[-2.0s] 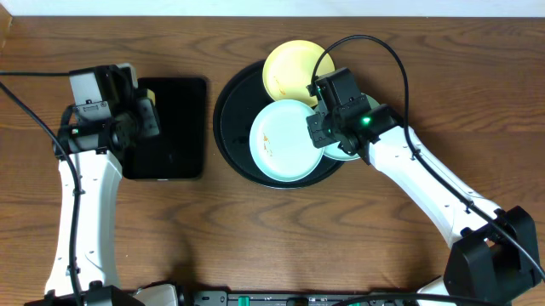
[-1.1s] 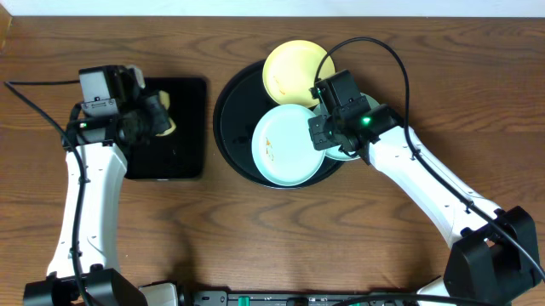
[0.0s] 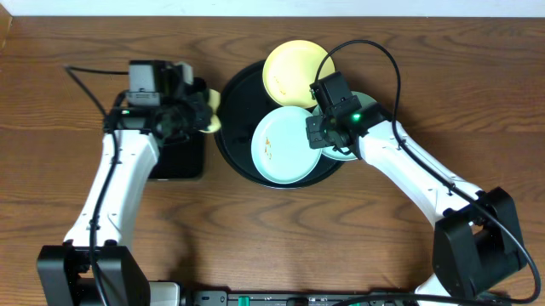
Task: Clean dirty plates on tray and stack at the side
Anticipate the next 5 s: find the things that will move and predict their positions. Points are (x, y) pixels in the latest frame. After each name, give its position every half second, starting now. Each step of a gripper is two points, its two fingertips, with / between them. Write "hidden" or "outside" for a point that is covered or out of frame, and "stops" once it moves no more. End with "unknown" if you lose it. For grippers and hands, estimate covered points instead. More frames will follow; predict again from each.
yellow and green sponge: (209, 111) (256, 127) (266, 135) (273, 142) (272, 146) (271, 150) (271, 149) (270, 145) (268, 141) stops
robot's left gripper: (213, 110)/(215, 109) (261, 127)/(264, 127) (273, 133)/(275, 133) (280, 149)/(282, 150) (276, 155)/(278, 155) (277, 153)/(279, 154) (275, 151)/(278, 151) (275, 147)/(278, 148) (272, 141)/(275, 142) stops

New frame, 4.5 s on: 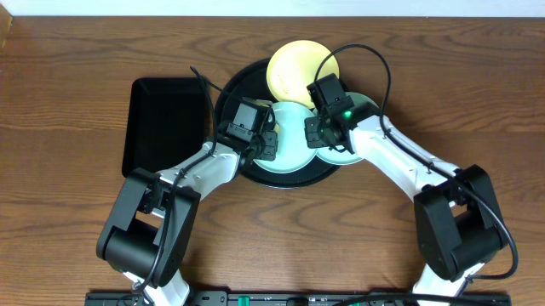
yellow and green sponge: (268, 140) (268, 138) (268, 135) (266, 130) (263, 124) (260, 118) (257, 118) (261, 126) (267, 137) (270, 129) (262, 111)
robot's left gripper: (272, 141)/(274, 141) (271, 140)/(274, 141) (273, 135)/(275, 135) (270, 131)/(273, 132) (268, 121)/(271, 122) (265, 113)/(268, 114) (255, 103)/(258, 104) (265, 135)/(267, 136) (268, 132)/(271, 133) (268, 120)/(270, 120) (261, 91)/(264, 91)

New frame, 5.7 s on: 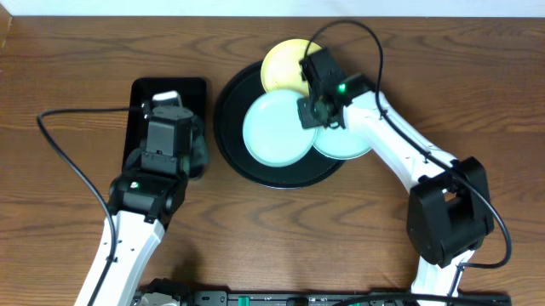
yellow and green sponge: (183, 142) (181, 153) (164, 128) (174, 131) (181, 134) (181, 137) stops
mint green plate: (280, 128) (290, 89) (272, 81) (277, 94) (329, 83) (417, 96) (435, 114) stops
robot's left gripper: (184, 133)/(187, 132) (182, 154)/(185, 154) (169, 129)/(171, 128) (180, 131)/(182, 130) (181, 133)/(184, 133) (182, 136)/(184, 135) stops
robot's right gripper: (314, 112)/(314, 112) (322, 68)/(322, 68) (294, 67)/(294, 67) (297, 74)/(297, 74) (369, 68)/(369, 68) (469, 104)/(469, 104) (473, 118)/(486, 127) (417, 114)/(433, 121) (369, 123)/(386, 122) (373, 123)/(385, 122) (378, 129)/(378, 129)

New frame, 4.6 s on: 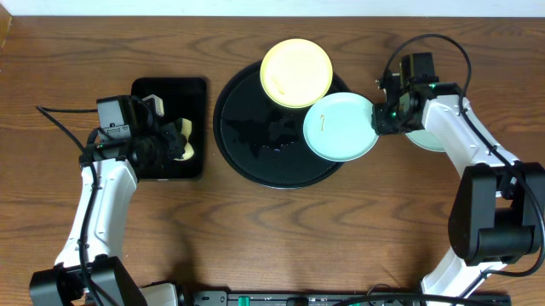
yellow and green sponge: (181, 139) (181, 139) (182, 139) (210, 133) (260, 131) (301, 142) (303, 143) (303, 143) (302, 142) (302, 139) (302, 136)
mint green plate: (341, 127) (341, 135) (323, 138) (314, 139) (318, 134) stops
robot's left gripper: (182, 138)/(185, 137) (182, 138)/(185, 137) (182, 137)/(185, 137) (212, 130)/(214, 130) (264, 132)/(267, 132) (306, 143)/(308, 143) (308, 144)/(311, 145) (308, 146)/(311, 146) (307, 142)/(309, 143) (307, 141)/(309, 141) (309, 137)/(311, 138)
robot's right gripper: (374, 125)/(386, 124) (377, 129)/(377, 129) (361, 123)/(361, 123) (349, 126)/(349, 126) (355, 129)/(355, 129) stops

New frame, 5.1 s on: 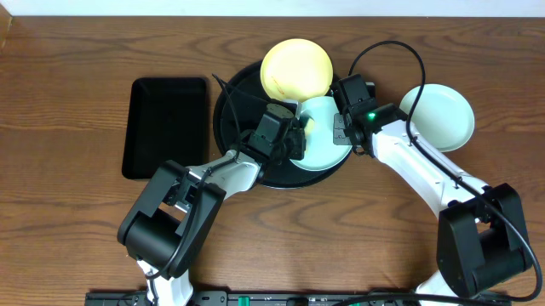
yellow and green sponge: (302, 135) (300, 132) (300, 130) (300, 124) (295, 114) (284, 121) (284, 151) (288, 154) (292, 157) (295, 159) (296, 154)
mint green plate: (319, 133) (317, 134) (316, 136) (314, 136) (311, 138) stops
robot's left gripper: (308, 136)/(310, 137) (307, 134)/(309, 134) (305, 131)/(308, 132) (305, 125)/(307, 126) (309, 112)/(311, 113) (284, 101)/(286, 101) (292, 156)/(294, 157) (296, 175)/(298, 175) (300, 166)/(302, 166) (302, 161)/(304, 161) (302, 155)/(303, 155)
robot's right gripper: (355, 129)/(355, 129) (353, 135)/(353, 135) (352, 137)/(352, 137) (349, 137)/(349, 137) stops

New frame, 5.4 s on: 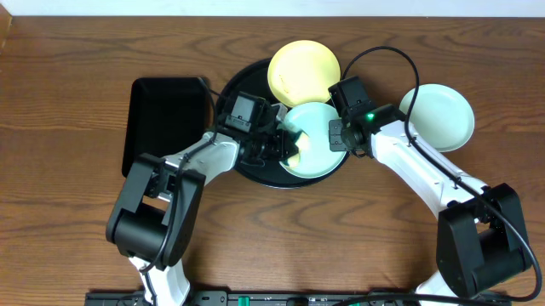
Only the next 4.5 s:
yellow and green sponge: (296, 150) (291, 141) (292, 132) (277, 106) (245, 106) (206, 126) (173, 141) stops
mint green plate: (312, 140) (311, 140) (310, 140) (309, 141) (298, 129) (281, 110) (267, 91) (267, 77) (266, 83) (275, 92)
robot's left gripper: (301, 151)/(303, 151) (295, 142)/(297, 142) (297, 136)/(299, 136) (294, 106)/(295, 106) (242, 125)/(243, 124) (186, 132)/(188, 131) (175, 141)/(177, 140) stops
robot's right gripper: (347, 137)/(347, 137) (347, 137)/(347, 137) (347, 137)/(347, 137) (347, 137)/(347, 137) (346, 137)/(346, 137) (334, 104)/(334, 104) (300, 81)/(300, 81) (298, 78)/(298, 78) (296, 80)/(296, 80) (361, 76)/(361, 76)

